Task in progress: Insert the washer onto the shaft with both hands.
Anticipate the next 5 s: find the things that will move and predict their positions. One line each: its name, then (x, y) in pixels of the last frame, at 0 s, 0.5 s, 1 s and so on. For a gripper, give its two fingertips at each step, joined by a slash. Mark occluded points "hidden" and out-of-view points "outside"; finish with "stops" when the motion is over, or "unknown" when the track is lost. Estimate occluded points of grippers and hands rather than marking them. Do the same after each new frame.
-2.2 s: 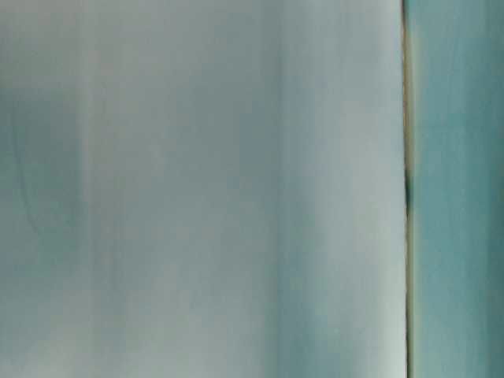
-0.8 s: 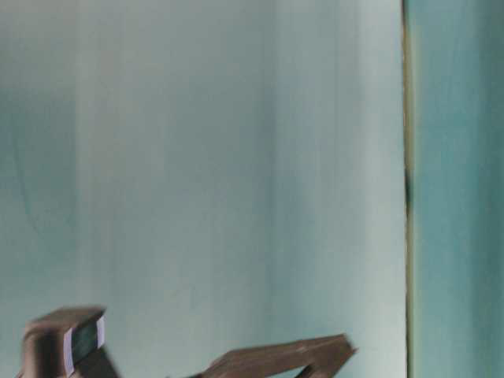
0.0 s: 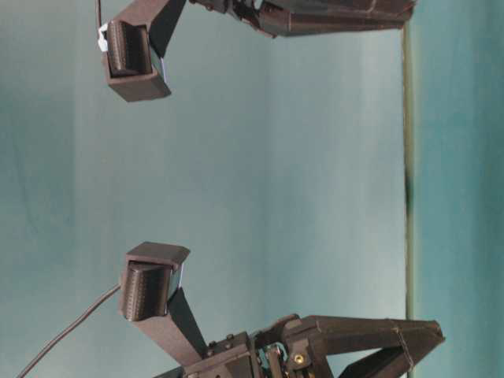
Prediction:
left gripper: (436, 325)/(443, 338) (470, 314)/(502, 348) (502, 303)/(502, 335) outside outside outside outside outside outside outside outside
right gripper: (405, 21)/(414, 8) (421, 44)/(461, 10) (456, 59)/(502, 27) (491, 50)/(502, 14) outside outside outside outside outside outside outside

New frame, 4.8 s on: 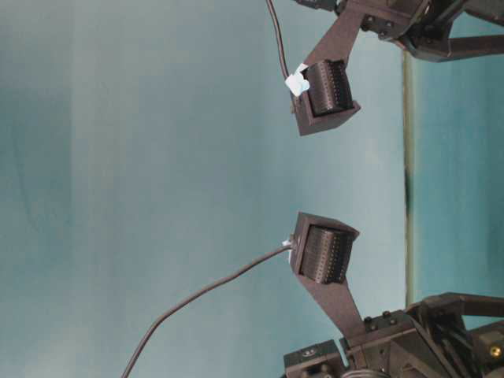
threaded metal shaft: hidden hidden hidden hidden hidden hidden hidden hidden hidden (502, 98) (502, 118)
metal washer: hidden hidden hidden hidden hidden hidden hidden hidden hidden (490, 255) (474, 239)
left gripper: outside outside outside outside outside outside outside outside outside (482, 251)/(501, 254) (468, 231)/(481, 232)

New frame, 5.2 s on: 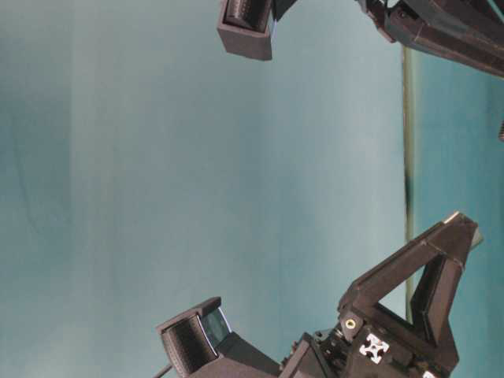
metal washer: (465, 230) (480, 212) (484, 186) (490, 166) (497, 149) (502, 134) (502, 119) (502, 111) stops
left gripper: (461, 220)/(469, 220) (476, 200)/(485, 200) (481, 175)/(490, 173) (487, 156)/(495, 154) (495, 141)/(502, 138) (502, 127)/(502, 124) (500, 111)/(502, 109) (499, 105)/(502, 101) (502, 103)/(502, 98) (502, 102)/(502, 96) outside

